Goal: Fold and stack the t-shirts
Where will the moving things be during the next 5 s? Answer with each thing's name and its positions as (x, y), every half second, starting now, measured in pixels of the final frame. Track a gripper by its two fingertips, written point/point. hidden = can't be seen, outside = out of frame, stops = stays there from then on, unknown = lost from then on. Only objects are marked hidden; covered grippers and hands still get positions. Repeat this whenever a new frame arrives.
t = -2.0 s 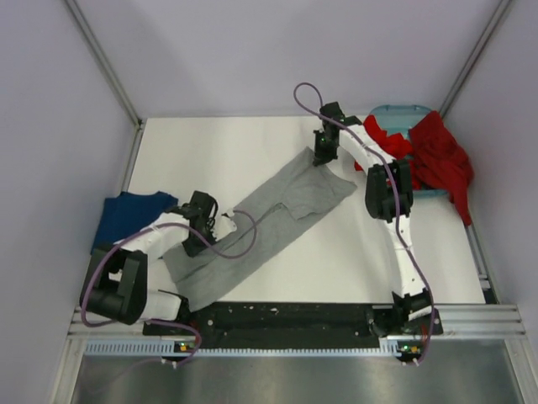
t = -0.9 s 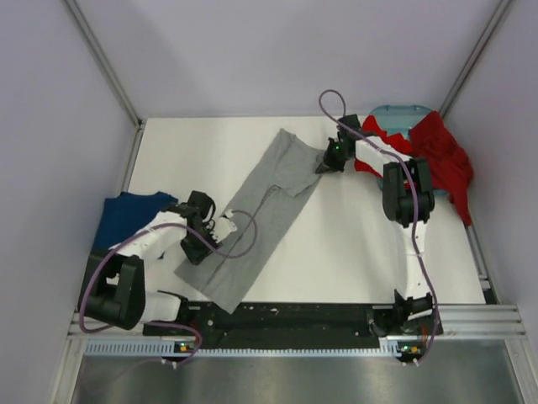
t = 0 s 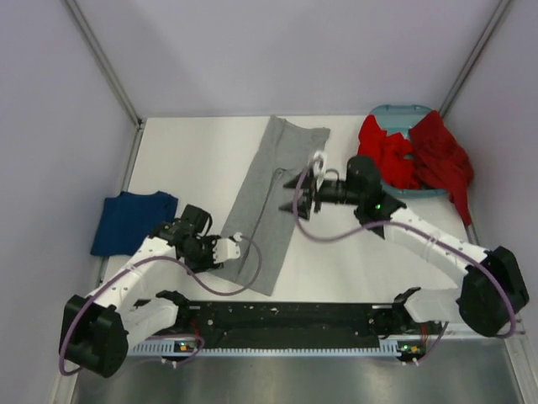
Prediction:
grey t-shirt: (272, 203) (272, 203) (272, 203) (271, 203) (267, 207) (275, 189) (274, 181) stops
robot's left gripper: (204, 258)/(205, 271) (207, 265)/(205, 280) (208, 266)/(207, 270) (207, 268)/(207, 268) (205, 279)/(205, 279) (223, 223)/(223, 223) (236, 190)/(236, 190) (238, 182)/(240, 187) (229, 150)/(236, 159) (234, 221)/(234, 233) (236, 222)/(236, 225)
robot's right gripper: (279, 207)/(283, 187) (280, 294)/(274, 276) (268, 294)/(263, 278) (268, 294)/(263, 277) (264, 289)/(264, 288) (282, 227)/(282, 226) (292, 195)/(293, 195) (296, 187)/(298, 186) (301, 181)/(311, 174) (289, 243)/(290, 229) (288, 234)/(288, 233)

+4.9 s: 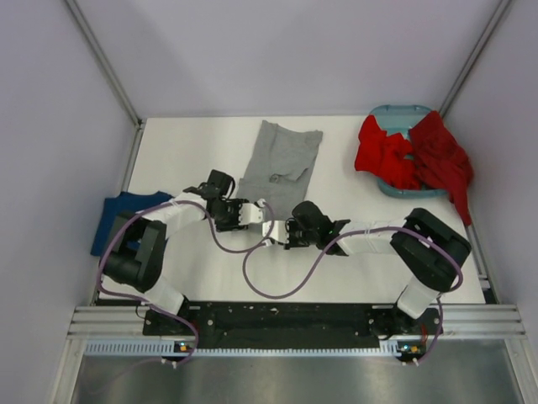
grey t-shirt: (275, 179) (278, 205) (274, 237) (282, 233) (287, 228) (290, 227) (289, 225) (286, 223) (276, 223) (223, 230) (172, 235)
robot's left gripper: (236, 219)/(235, 229) (228, 235)/(228, 235) (221, 256)/(221, 256) (255, 199)/(255, 199) (262, 194)/(263, 195) (248, 171)/(253, 176) (252, 199)/(265, 203) (255, 206)/(267, 206) (258, 211)/(258, 211) (203, 213)/(203, 213) (151, 212)/(151, 212)
robot's right gripper: (287, 235)/(287, 232) (288, 251)/(288, 251) (293, 275)/(293, 275) (324, 220)/(325, 219) (327, 212)/(327, 212) (330, 191)/(341, 190) (325, 222)/(334, 224) (317, 212)/(318, 213) (312, 204)/(332, 209) (325, 202)/(351, 204) (328, 208)/(354, 209)

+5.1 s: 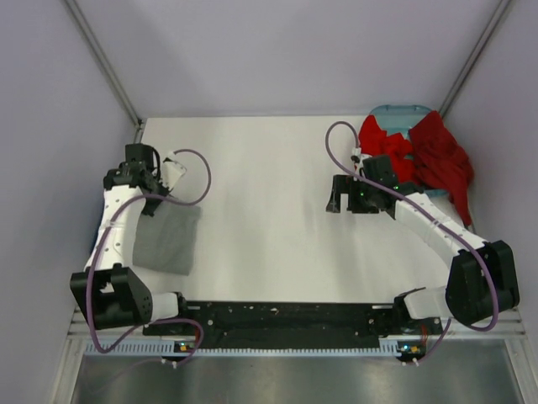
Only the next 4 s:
grey t-shirt: (166, 236) (149, 229) (137, 226) (134, 226) stops
robot's left gripper: (146, 211)/(146, 211) (124, 201)/(124, 201) (102, 200)/(110, 204) (135, 188)/(145, 194) (169, 204)/(176, 208) (197, 186)/(221, 201) (210, 208)/(233, 221) (210, 200)/(235, 213) (211, 199)/(235, 213)
robot's right gripper: (328, 208)/(354, 209) (330, 210)/(357, 209) (332, 211)/(358, 210) (332, 212)/(359, 211) (335, 220)/(362, 218) (349, 213)/(377, 211) (361, 208)/(391, 208) stops

